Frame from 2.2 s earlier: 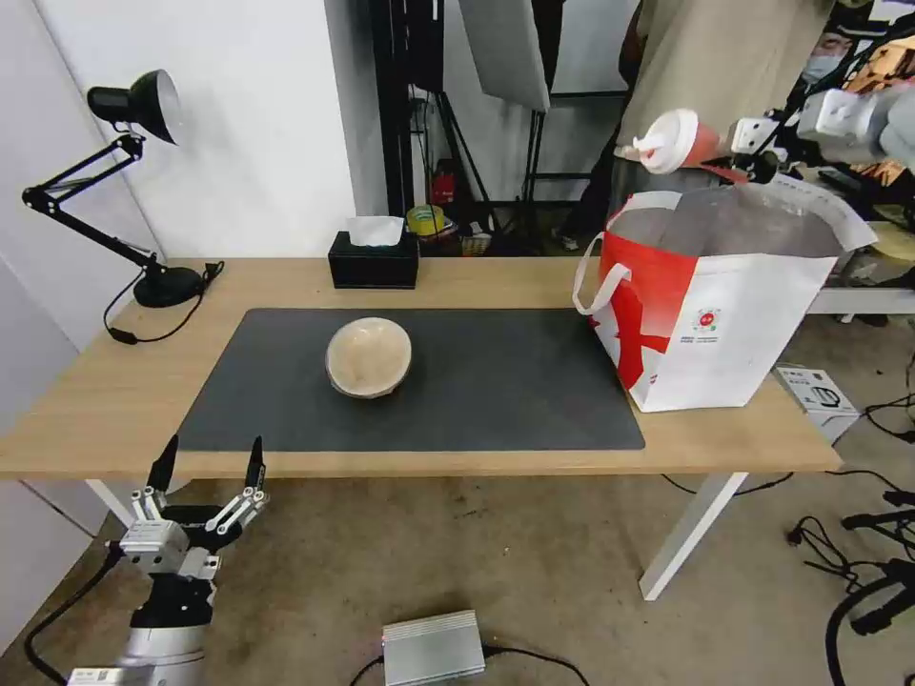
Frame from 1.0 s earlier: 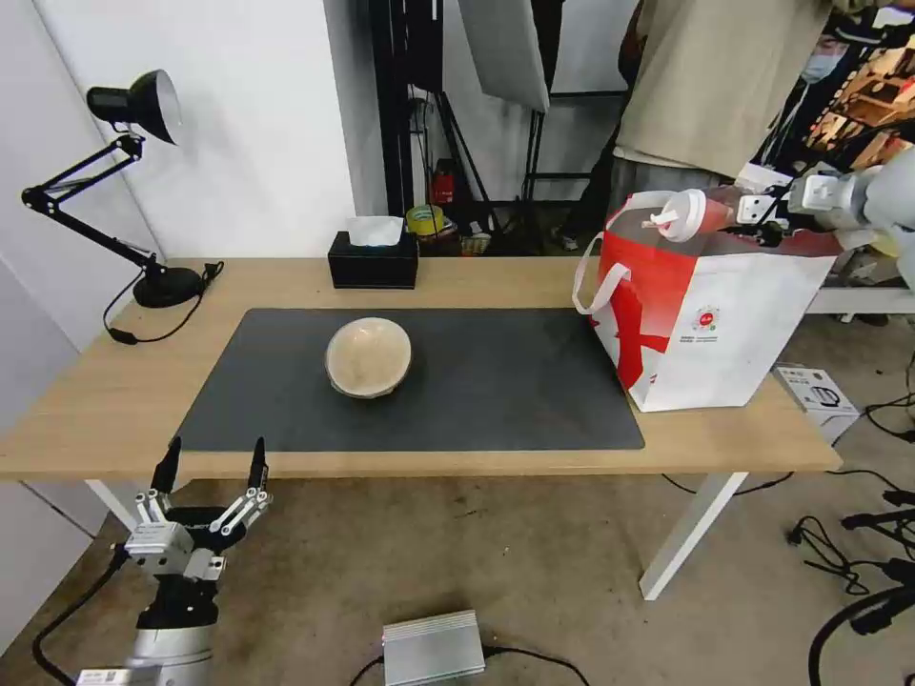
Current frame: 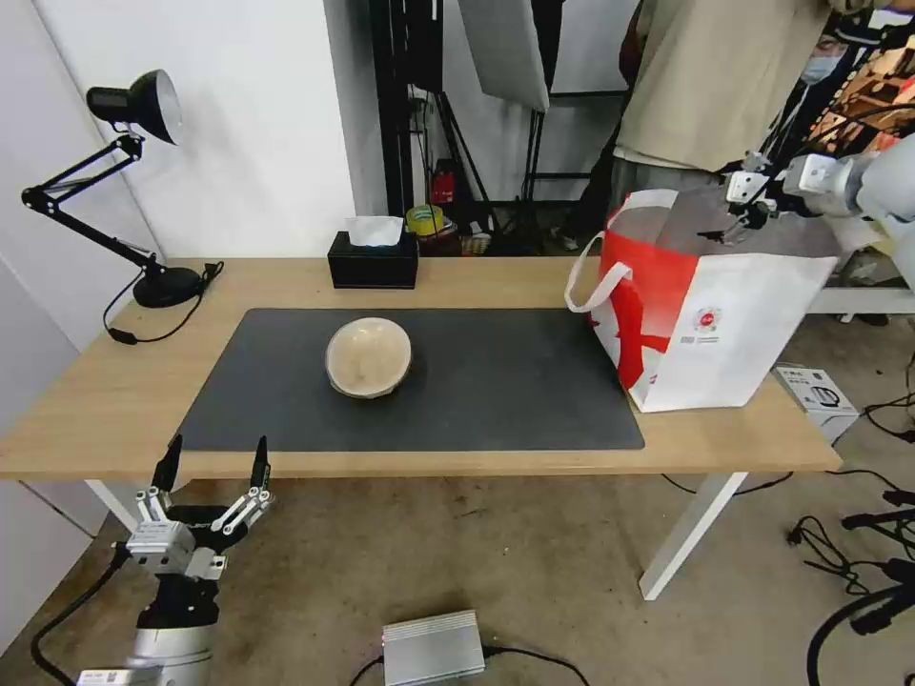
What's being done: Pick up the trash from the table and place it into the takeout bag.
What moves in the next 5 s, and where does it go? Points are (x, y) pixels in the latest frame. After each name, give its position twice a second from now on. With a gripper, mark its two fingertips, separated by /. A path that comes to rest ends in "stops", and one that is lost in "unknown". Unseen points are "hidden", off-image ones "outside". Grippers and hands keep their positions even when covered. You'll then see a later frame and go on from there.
robot's left gripper: (177, 443)/(264, 442) (177, 437)/(266, 438) (190, 441)/(278, 442) (203, 438)/(290, 443) (211, 439)/(297, 445) (233, 440)/(316, 448) (250, 437)/(332, 447) (238, 427)/(322, 437) (233, 426)/(318, 435) (233, 419)/(318, 429) (229, 414)/(314, 424)
robot's right gripper: (721, 171)/(704, 232) (708, 148)/(676, 212) (689, 159)/(632, 208) (671, 219)/(606, 251) (672, 248)/(601, 273) (673, 296)/(602, 321) (684, 329)/(609, 352) (707, 367)/(625, 386) (721, 404)/(634, 417) (698, 422)/(614, 438) (688, 420)/(604, 439)

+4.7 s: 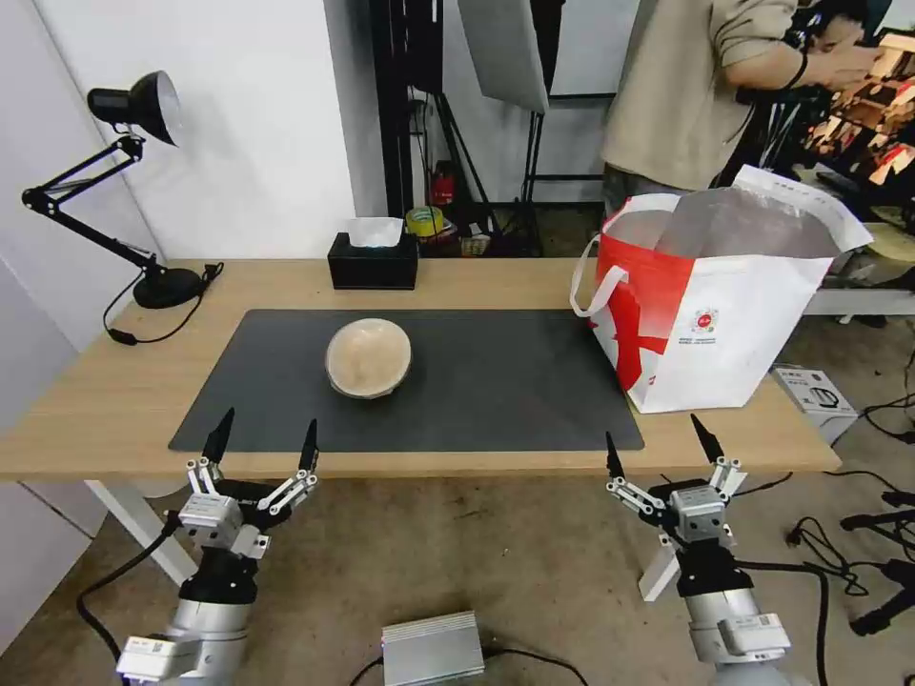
robot's left gripper: (230, 415)/(315, 425) (231, 415)/(316, 425) (232, 411)/(316, 429) (265, 394)/(338, 423) (288, 375)/(352, 412) (312, 358)/(369, 401) (344, 358)/(396, 403) (351, 367)/(399, 413) (345, 362)/(392, 406) (333, 359)/(378, 404) (332, 368)/(376, 413)

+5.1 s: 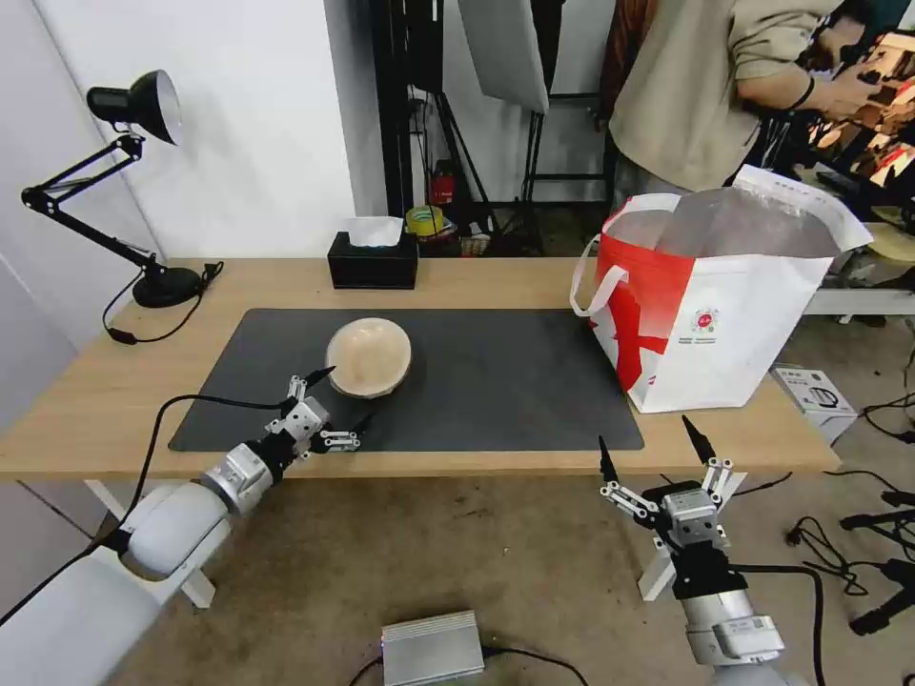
beige paper bowl: (369, 357) (369, 357) (369, 357) (369, 357) (367, 354) (364, 345) (367, 347) (370, 345) (362, 325) (347, 295) (346, 264)
robot's left gripper: (331, 369)/(375, 414) (317, 364)/(360, 408) (312, 358)/(355, 402) (319, 359)/(360, 403) (329, 360)/(357, 392) (344, 372)/(350, 379) (348, 383)/(348, 384) (347, 377)/(347, 377) (331, 356)/(331, 356) (304, 333)/(305, 333) (303, 301)/(303, 302)

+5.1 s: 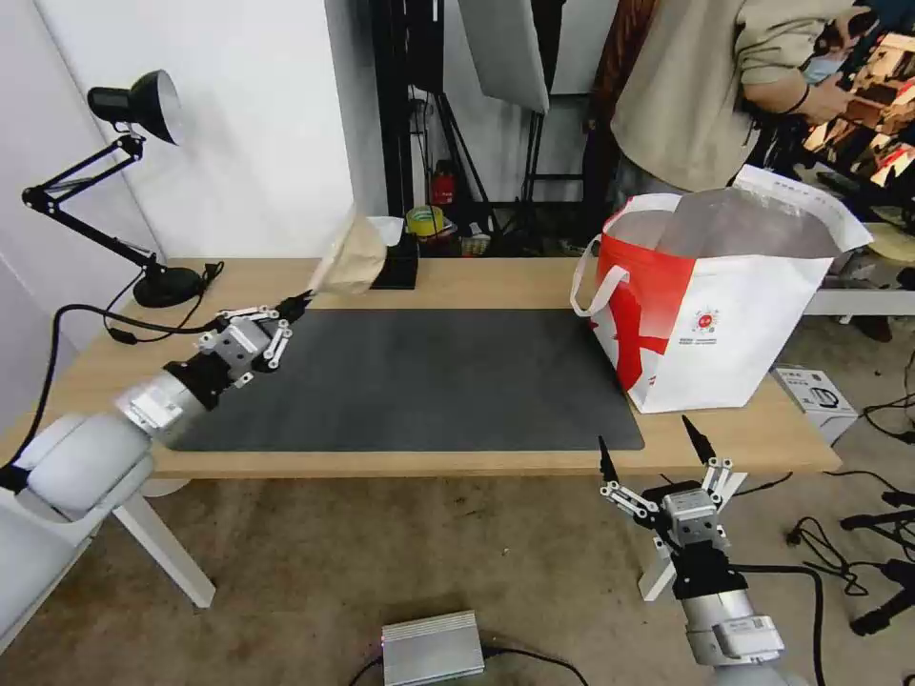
beige paper bowl: (350, 257) (396, 240) (446, 196) (518, 162) (589, 129) (633, 126) (659, 143) (685, 160) (689, 172) (682, 188) (678, 202)
robot's left gripper: (309, 294)/(309, 294) (360, 273)/(361, 274) (409, 229)/(409, 229) (474, 193)/(474, 193) (559, 150)/(559, 150) (605, 154)/(605, 154) (640, 163)/(640, 163) (645, 189)/(645, 189) (647, 207)/(647, 207) (639, 221)/(639, 222) (640, 229)/(640, 230)

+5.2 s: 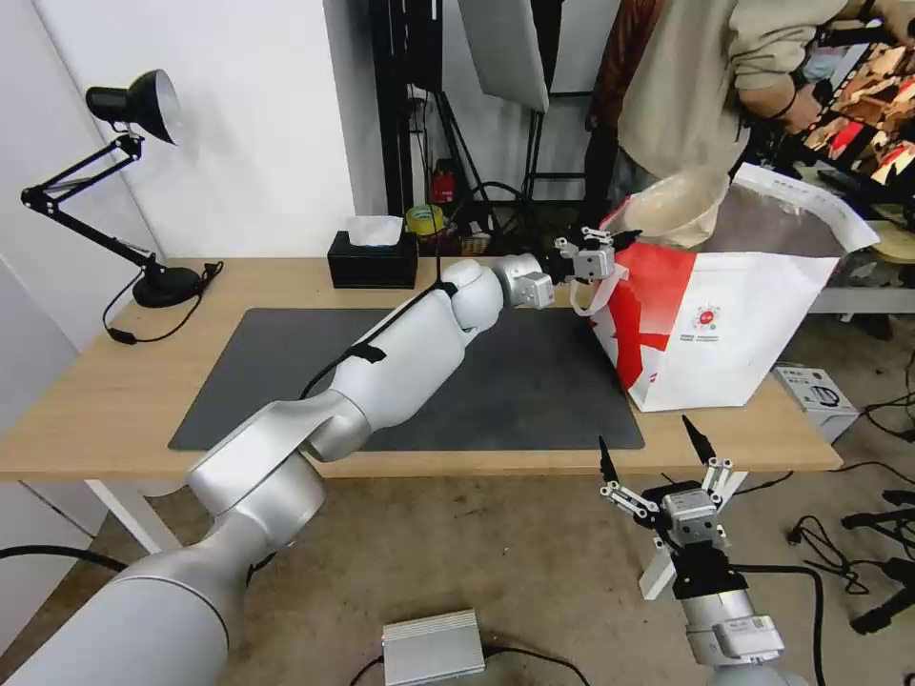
robot's left gripper: (638, 233)/(638, 233) (638, 228)/(639, 238) (638, 209)/(641, 254) (634, 190)/(640, 256) (596, 139)/(626, 206) (458, 132)/(515, 178) (291, 161)/(363, 192) (219, 239)/(299, 257) (202, 341)/(285, 349) (205, 384)/(293, 389) (211, 420)/(302, 426)

